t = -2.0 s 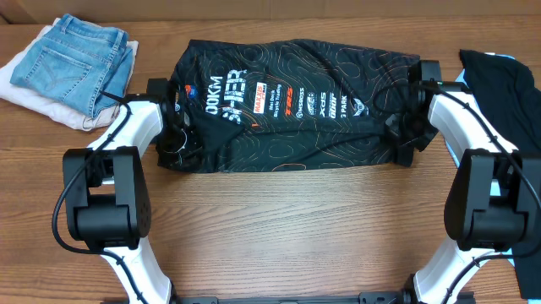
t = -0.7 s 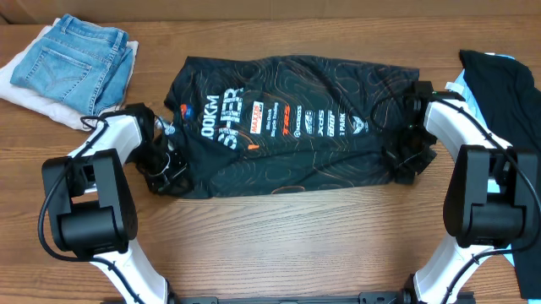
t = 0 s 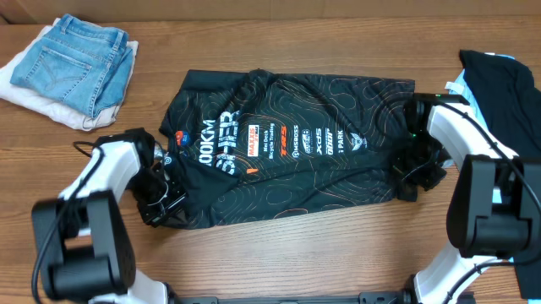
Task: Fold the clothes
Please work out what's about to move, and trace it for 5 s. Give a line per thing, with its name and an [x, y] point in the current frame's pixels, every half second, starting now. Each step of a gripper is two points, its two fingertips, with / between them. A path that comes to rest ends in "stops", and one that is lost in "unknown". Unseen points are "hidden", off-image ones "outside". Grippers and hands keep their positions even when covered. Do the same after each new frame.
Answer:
black printed jersey: [285, 144] [285, 144] [285, 144] [287, 152] [287, 153] [287, 153] [287, 153] [288, 154] [290, 158] stops
robot's left gripper: [185, 222]/[185, 222] [177, 221]/[177, 220] [175, 218]/[175, 218] [175, 218]/[175, 218] [175, 221]/[175, 221] [174, 212]/[174, 212] [176, 209]/[176, 209] [187, 229]/[187, 229] [188, 241]/[188, 240] [167, 250]/[167, 250] [129, 130]/[165, 106]
robot's right gripper: [409, 194]/[409, 194] [412, 196]/[412, 196] [405, 184]/[405, 184] [408, 209]/[408, 210] [431, 228]/[431, 228] [419, 191]/[419, 192] [395, 204]/[396, 206] [392, 220]/[393, 221] [406, 237]/[406, 237] [423, 201]/[424, 202] [416, 103]/[450, 133]

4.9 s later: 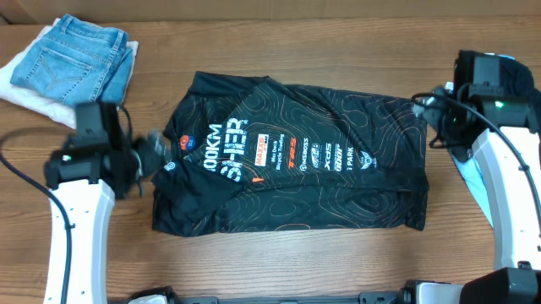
robot's left gripper: [134, 172]/[167, 144] [159, 92]/[187, 74] [193, 71]/[217, 57] [189, 81]/[214, 68] [186, 80]/[210, 69] [184, 67]/[208, 56] [188, 74]/[209, 66] [207, 78]/[207, 78] [199, 83]/[200, 83] stops
robot's right gripper: [422, 107]/[455, 140] [404, 110]/[439, 137] [397, 123]/[432, 147] [397, 123]/[432, 147] [396, 120]/[431, 143] [392, 124]/[427, 146] [391, 121]/[425, 144] [405, 91]/[436, 115] [420, 80]/[447, 98] [412, 95]/[432, 107] [416, 99]/[425, 105]

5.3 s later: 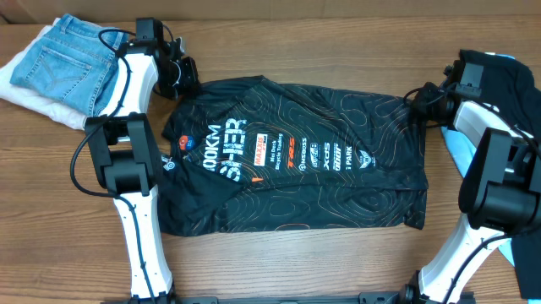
black printed jersey: [290, 158] [289, 161] [288, 167] [288, 175] [288, 179] stops
robot's left gripper: [199, 85]/[199, 85] [187, 90]/[187, 90] [180, 102]/[180, 101] [172, 124]/[172, 124] [166, 148]/[172, 147] [158, 144]/[174, 139] [198, 111]/[232, 112] [205, 99]/[235, 101] [215, 106]/[239, 110] [228, 112]/[229, 112] [226, 119]/[226, 119]
robot's right gripper: [420, 103]/[421, 103] [429, 110]/[429, 110] [437, 121]/[437, 121] [439, 136]/[439, 136] [438, 146]/[441, 150] [428, 135]/[458, 164] [418, 128]/[446, 155] [417, 127]/[446, 154] [417, 126]/[446, 153] [418, 127]/[444, 152] [421, 131]/[441, 150]

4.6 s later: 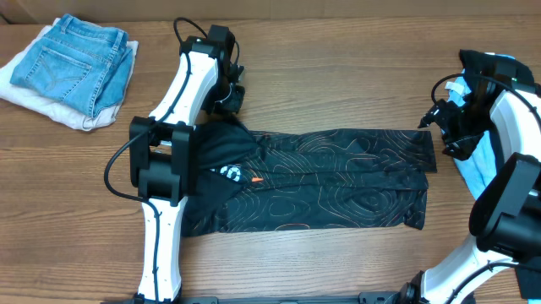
robot's left gripper: [228, 114]/[228, 114] [226, 123]/[226, 123] [238, 135]/[238, 135] [245, 147]/[245, 147] [286, 166]/[288, 167] [275, 164]/[295, 168] [231, 142]/[253, 143] [226, 152]/[247, 156] [229, 153]/[247, 157] [240, 159]/[240, 159] [238, 174]/[238, 174]
robot's right gripper: [419, 128]/[444, 151] [421, 132]/[441, 150] [423, 139]/[438, 154] [429, 138]/[446, 154] [437, 139]/[459, 159] [436, 137]/[460, 159] [430, 138]/[454, 159] stops

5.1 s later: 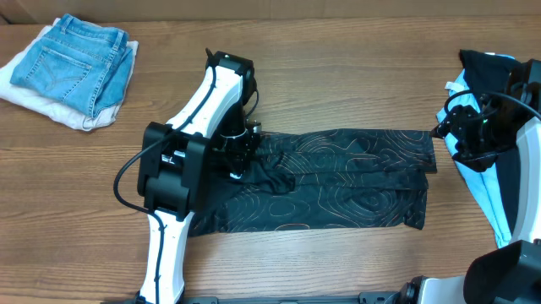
robot's left gripper: [239, 175]/[239, 175] [237, 196]/[237, 196] [226, 215]/[232, 216] [241, 193]/[241, 193] [234, 167]/[242, 167] [223, 184]/[227, 184] [233, 189]/[240, 188] [252, 217]/[252, 217] [238, 197]/[255, 196] [209, 182]/[230, 177] [196, 177]/[224, 170]
robot's right gripper: [430, 135]/[453, 156] [429, 137]/[453, 158] [429, 137]/[452, 157] [416, 137]/[439, 156] [349, 139]/[373, 151] [344, 143]/[368, 155] [344, 142]/[368, 154] [344, 142]/[368, 154] [366, 138]/[391, 153] [367, 154]/[377, 160] [284, 176]/[291, 178]

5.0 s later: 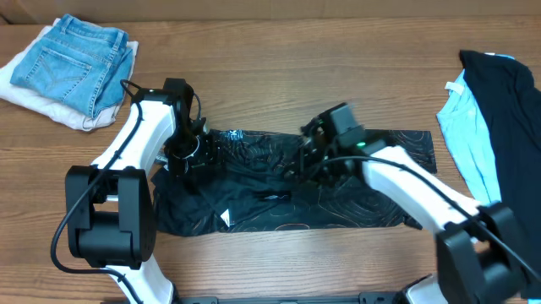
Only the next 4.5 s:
black printed jersey: [288, 181] [289, 181] [289, 181] [292, 182] [290, 182] [285, 182] [280, 182] [233, 181] [228, 181] [227, 181]
robot's left gripper: [196, 177]/[224, 170] [194, 177]/[223, 170] [190, 178]/[226, 169] [189, 178]/[226, 169] [209, 174]/[210, 174] [211, 182]/[211, 182] [197, 181]/[197, 181] [149, 183]/[149, 183] [143, 184]/[144, 184] [143, 184]/[144, 184]
robot's right gripper: [281, 178]/[288, 180] [277, 188]/[285, 192] [285, 203]/[292, 206] [331, 212]/[334, 213] [383, 166]/[395, 173] [400, 165]/[412, 172] [400, 164]/[412, 171] [398, 165]/[409, 171] [364, 194]/[376, 199] [353, 207]/[365, 211]

